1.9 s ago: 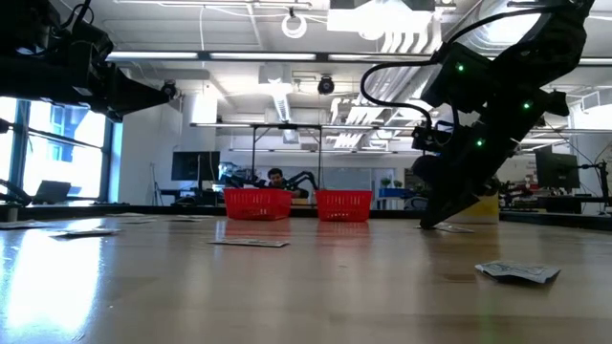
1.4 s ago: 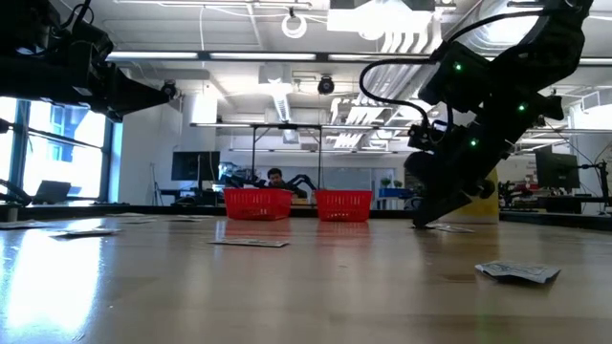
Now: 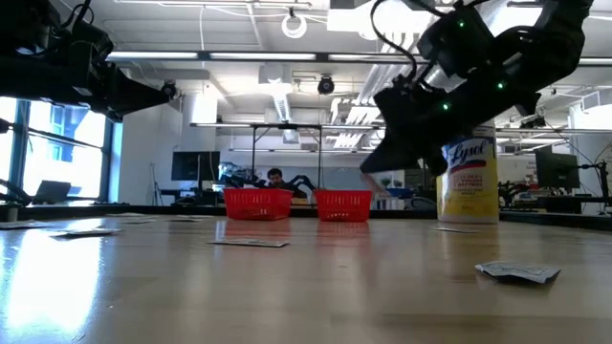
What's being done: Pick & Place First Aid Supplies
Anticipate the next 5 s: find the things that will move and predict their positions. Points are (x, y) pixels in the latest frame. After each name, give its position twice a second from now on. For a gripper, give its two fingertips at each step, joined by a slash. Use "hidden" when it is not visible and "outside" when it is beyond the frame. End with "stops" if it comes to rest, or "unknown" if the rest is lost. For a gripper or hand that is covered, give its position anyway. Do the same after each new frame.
small white and red packet: (376, 185) (343, 155) hidden hidden hidden hidden hidden hidden hidden hidden hidden
small white first aid packet: (455, 230) (455, 230) (455, 230) (455, 230) (455, 230) (455, 230) (455, 230) (454, 230) (452, 229) (452, 228) (435, 211)
robot's right gripper: (361, 170)/(361, 170) (334, 132)/(334, 132) (326, 173)/(327, 173) (320, 175)/(327, 178) (399, 168)/(406, 169) (460, 215)/(477, 214) (475, 227)/(492, 228) (468, 233)/(483, 235) (471, 238)/(481, 239) (482, 242)/(482, 242) (462, 217)/(462, 217)

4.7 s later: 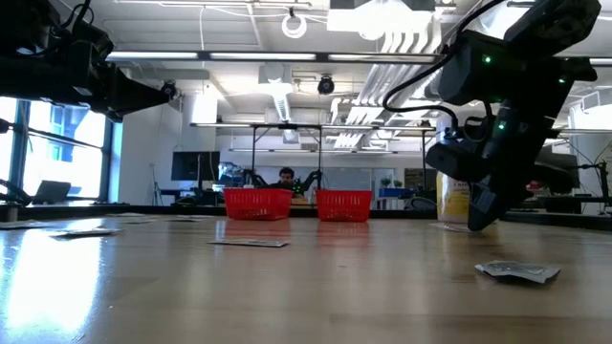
small white first aid packet: (452, 227) (423, 201) (362, 160) hidden hidden hidden hidden hidden hidden hidden hidden
small white first aid packet: (249, 243) (249, 243) (249, 243) (249, 243) (249, 243) (249, 243) (249, 243) (249, 243) (250, 243) (257, 243) (261, 243)
robot's right gripper: (479, 238)/(479, 238) (442, 197)/(442, 197) (375, 161)/(375, 161) (350, 185)/(350, 185) (341, 181)/(349, 181) (296, 146)/(302, 149) (232, 200)/(242, 202) (213, 240)/(224, 235) (220, 241)/(227, 237) (222, 225)/(222, 225) (235, 187)/(237, 187)

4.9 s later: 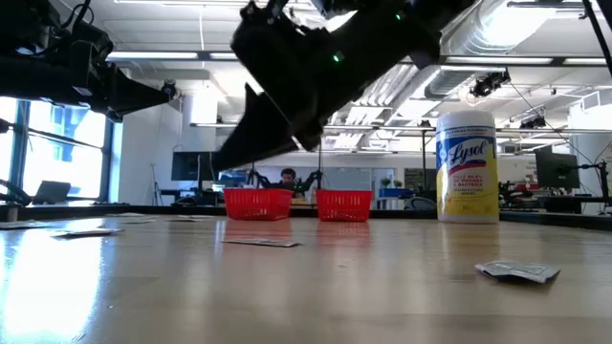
small white first aid packet: (261, 243) (261, 243) (257, 242) (252, 241) (249, 229) (270, 180) (317, 162) (346, 181) hidden hidden hidden
robot's left gripper: (168, 100)/(168, 100) (168, 100)/(168, 100) (168, 100)/(168, 100) (168, 100)/(168, 100) (168, 100)/(168, 100) (168, 100)/(168, 100) (168, 100)/(168, 100) (168, 100)/(168, 100) (168, 100)/(168, 100) (168, 100)/(168, 100) (164, 115)/(164, 115)
robot's right gripper: (217, 165)/(218, 165) (242, 223)/(249, 221) (240, 240)/(243, 238) (249, 260)/(250, 260) (241, 228)/(241, 228) (239, 191)/(239, 191) (311, 142)/(311, 142) (341, 184)/(342, 184) (321, 151)/(327, 152) (359, 91)/(360, 100) (461, 177)/(438, 186)

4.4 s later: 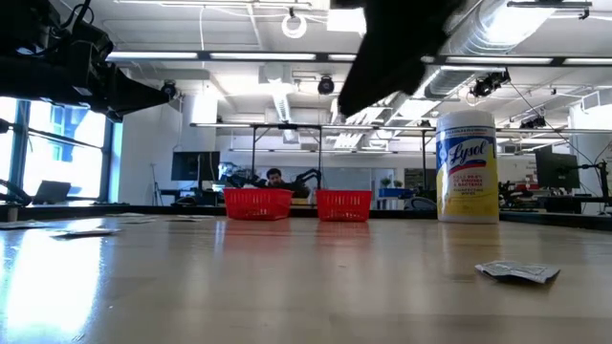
crinkled white first aid packet: (517, 272) (518, 273) (518, 274) (519, 274) (529, 273) (537, 272) (522, 263) (482, 238) (443, 214) (378, 183) (324, 164)
robot's left gripper: (168, 100)/(168, 100) (167, 111)/(167, 111) (156, 120)/(156, 120) (156, 120)/(156, 120) (160, 117)/(160, 117) stops
robot's right gripper: (338, 108)/(340, 114) (437, 140)/(424, 154) (488, 219)/(456, 219) (519, 310)/(473, 298) (481, 314)/(468, 308) (372, 207)/(371, 206) (478, 246)/(454, 246) (517, 310)/(493, 304) (470, 288)/(468, 288) (338, 156)/(338, 156) (314, 141)/(314, 141)

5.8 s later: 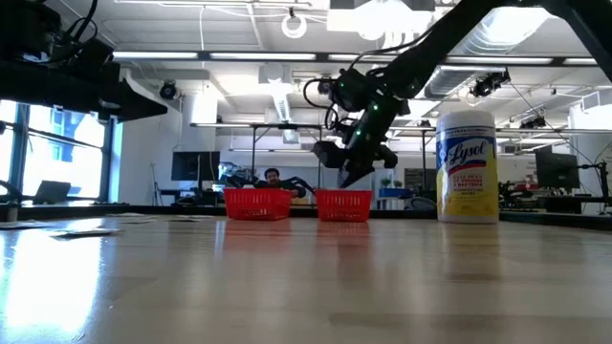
robot's left gripper: (166, 113)/(166, 113) (166, 113)/(166, 113) (166, 113)/(166, 113) (167, 107)/(167, 107) (170, 79)/(170, 79) (173, 60)/(173, 60) (170, 33)/(170, 33) (138, 64)/(138, 64) (138, 183)/(141, 183) (132, 199)/(138, 200) (121, 221)/(126, 224)
robot's right gripper: (339, 187)/(341, 187) (333, 125)/(335, 126) (339, 38)/(339, 38) outside (316, 37)/(316, 38) (321, 96)/(321, 97) (327, 113)/(327, 113) (329, 116)/(329, 116) (333, 124)/(333, 124) stops

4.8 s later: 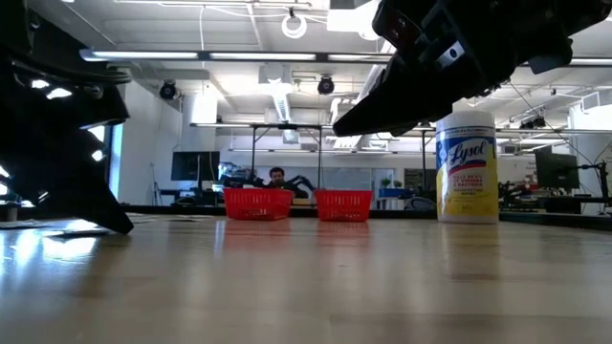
small white first aid packet: (86, 233) (90, 229) (106, 213) (179, 202) (252, 191) hidden hidden hidden hidden hidden hidden
robot's left gripper: (124, 213)/(129, 215) (121, 230)/(121, 230) (146, 182)/(146, 182) (250, 130)/(250, 130) (278, 170)/(278, 170) (265, 188)/(268, 188) (246, 159)/(252, 157) (208, 195)/(214, 194) (198, 202)/(204, 201) (194, 207)/(199, 206) (198, 214)/(203, 214)
robot's right gripper: (336, 127)/(336, 127) (336, 127)/(336, 127) (341, 133)/(341, 133) (365, 134)/(365, 134) (353, 141)/(353, 141) (344, 151)/(344, 151) (340, 158)/(340, 158) stops

